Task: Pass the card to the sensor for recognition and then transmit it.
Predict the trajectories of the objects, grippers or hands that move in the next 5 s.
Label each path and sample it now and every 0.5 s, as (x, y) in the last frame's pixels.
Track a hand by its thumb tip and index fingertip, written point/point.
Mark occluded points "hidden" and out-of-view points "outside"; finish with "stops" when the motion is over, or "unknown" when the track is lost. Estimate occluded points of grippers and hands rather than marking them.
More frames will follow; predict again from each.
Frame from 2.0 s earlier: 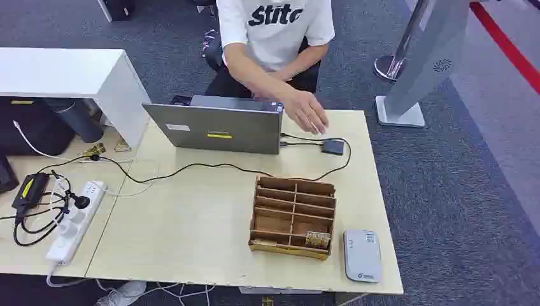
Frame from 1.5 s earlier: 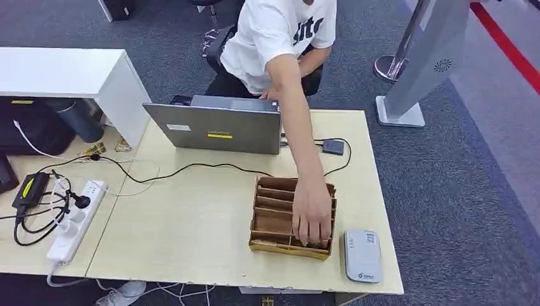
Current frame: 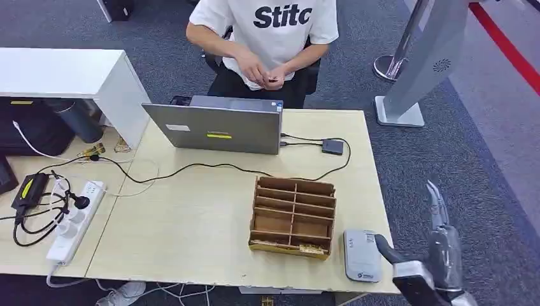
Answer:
yellow patterned card: (272, 81) (285, 114) (295, 134) (300, 127) (302, 115) (324, 143) (368, 199) (383, 227) (369, 231) (351, 194) (298, 147)
light gray card reader: (362, 255) (362, 255) (362, 255) (362, 255) (362, 255) (362, 255) (362, 255) (359, 255) (352, 255) stops
human hand on the left: (267, 76)/(268, 85) (276, 107)/(278, 117) (287, 126)/(284, 136) (294, 121)/(285, 129) (266, 79)/(266, 86) (238, 52)/(242, 59) (249, 84)/(249, 95) (247, 86)/(247, 96) (247, 86)/(247, 96) (245, 76)/(245, 85) (250, 86)/(251, 99)
human hand on the right: (269, 79)/(264, 85) (271, 81)/(269, 91) (272, 83)/(273, 94) (273, 82)/(274, 94) (270, 83)/(269, 93) (260, 83)/(259, 92) (251, 81)/(251, 91) (248, 83)/(248, 92) (247, 83)/(249, 93) (249, 85)/(248, 94) (253, 88)/(251, 98)
robot hand: (378, 237)/(429, 182) (334, 182)/(360, 124) (305, 146)/(317, 87) (303, 132)/(310, 92) (303, 120)/(308, 105) (323, 147)/(329, 130) (365, 203)/(373, 190) (380, 231)/(388, 219) (366, 235)/(372, 222) (350, 197)/(356, 186) (300, 152)/(305, 136)

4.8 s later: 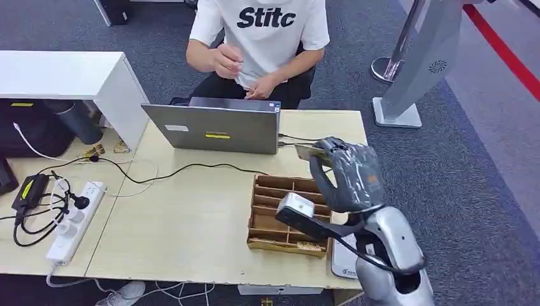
yellow patterned card: (313, 155) (276, 136) (256, 114) (236, 78) hidden (236, 82) stops
human hand on the left: (240, 61)/(240, 68) (265, 123)/(267, 145) (246, 100)/(252, 124) (227, 68)/(233, 89) (233, 63)/(234, 73) (237, 79)/(235, 88) (232, 82)/(231, 92) (235, 76)/(232, 90) (236, 73)/(232, 88) stops
human hand on the right: (249, 89)/(246, 98) (259, 88)/(259, 98) (261, 86)/(260, 96) (262, 84)/(261, 93) (254, 79)/(252, 89) (242, 80)/(240, 87) (236, 81)/(234, 88) stops
robot hand: (314, 159)/(319, 145) (278, 141)/(284, 123) (262, 130)/(266, 105) (248, 123)/(249, 84) (245, 137)/(247, 70) (269, 214)/(274, 147) (291, 269)/(294, 209) (296, 274)/(296, 217) (300, 271)/(299, 216) (304, 268)/(303, 214) (308, 264)/(307, 211)

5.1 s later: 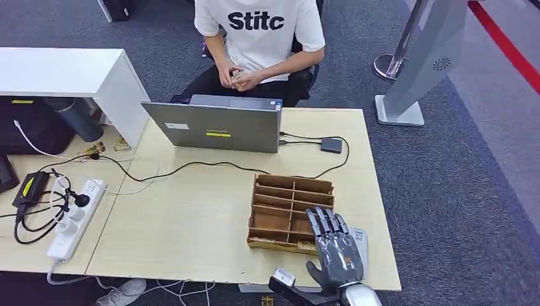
yellow patterned card: (311, 249) (311, 249) (311, 249) (311, 249) (311, 249) (311, 249) (312, 251) (313, 244) (317, 227) (308, 187) (261, 127)
human hand on the left: (239, 70)/(232, 85) (239, 69)/(232, 85) (240, 69)/(234, 85) (240, 69)/(234, 85) (240, 69)/(234, 85) (240, 68)/(234, 85) (240, 68)/(234, 85) (240, 68)/(234, 85) (240, 68)/(233, 86) (226, 56)/(218, 72) (247, 88)/(232, 110)
robot hand: (309, 264)/(308, 210) (308, 265)/(306, 213) (305, 271)/(302, 217) (306, 269)/(303, 220) (307, 267)/(303, 223) (307, 265)/(304, 226) (307, 256)/(302, 246) (309, 251)/(304, 241) (314, 234)/(311, 223) (306, 193)/(302, 181) (263, 131)/(260, 113)

